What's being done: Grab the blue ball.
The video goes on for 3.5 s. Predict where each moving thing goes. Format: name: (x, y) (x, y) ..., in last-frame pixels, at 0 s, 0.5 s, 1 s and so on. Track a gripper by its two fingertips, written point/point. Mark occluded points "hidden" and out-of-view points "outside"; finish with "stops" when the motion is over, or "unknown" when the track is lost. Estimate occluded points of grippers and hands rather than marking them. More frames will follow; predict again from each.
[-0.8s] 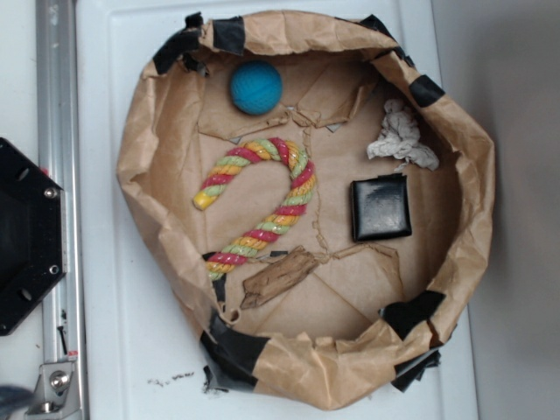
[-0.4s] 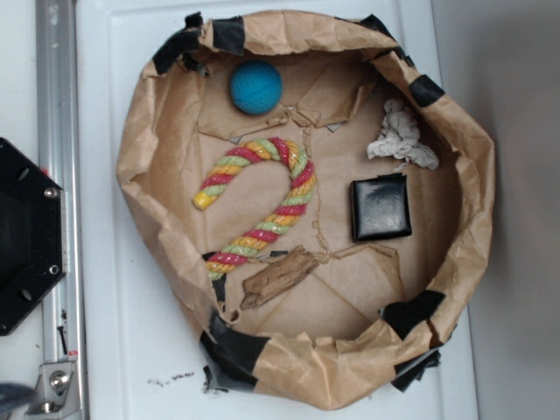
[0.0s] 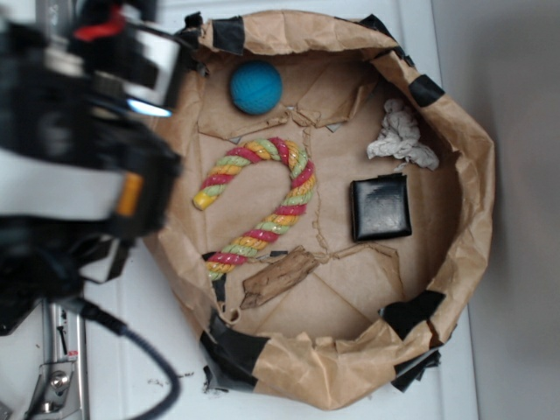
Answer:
blue ball: (255, 87) hidden hidden (255, 87) (257, 85) (257, 84) (262, 84) (306, 115)
crumpled white paper: (401, 138) (401, 138) (394, 140) (378, 144) stops
robot gripper: (114, 255)/(177, 74) (168, 210)/(258, 100) (203, 165)/(304, 98) (207, 123)/(299, 55) (222, 105)/(290, 55) (234, 97)/(280, 65) (238, 97)/(285, 65) (278, 131)/(333, 94)

